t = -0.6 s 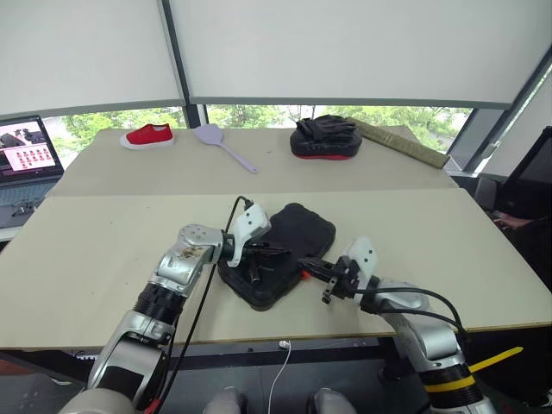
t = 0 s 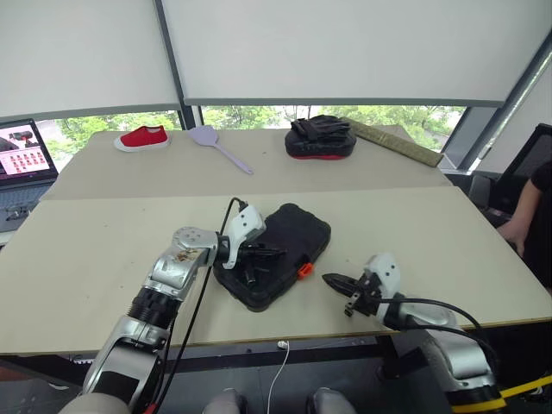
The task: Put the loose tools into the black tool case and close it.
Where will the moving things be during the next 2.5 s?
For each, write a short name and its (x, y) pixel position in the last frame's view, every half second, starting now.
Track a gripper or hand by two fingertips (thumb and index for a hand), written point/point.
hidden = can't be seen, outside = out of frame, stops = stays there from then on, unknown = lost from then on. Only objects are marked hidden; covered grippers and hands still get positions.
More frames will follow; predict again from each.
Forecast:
left gripper: (285, 250)/(286, 253) (282, 249)/(283, 252) (281, 249)/(282, 252) (285, 251)/(285, 254) (261, 241)/(268, 262) (156, 266)/(176, 294)
right gripper: (323, 274)/(322, 277) (306, 272)/(304, 274) (298, 277)/(297, 279) (286, 251)/(285, 254) (338, 251)/(327, 265) (379, 248)/(364, 283)
human hand: (520, 254)/(502, 246) outside outside (528, 246)/(514, 250) outside outside

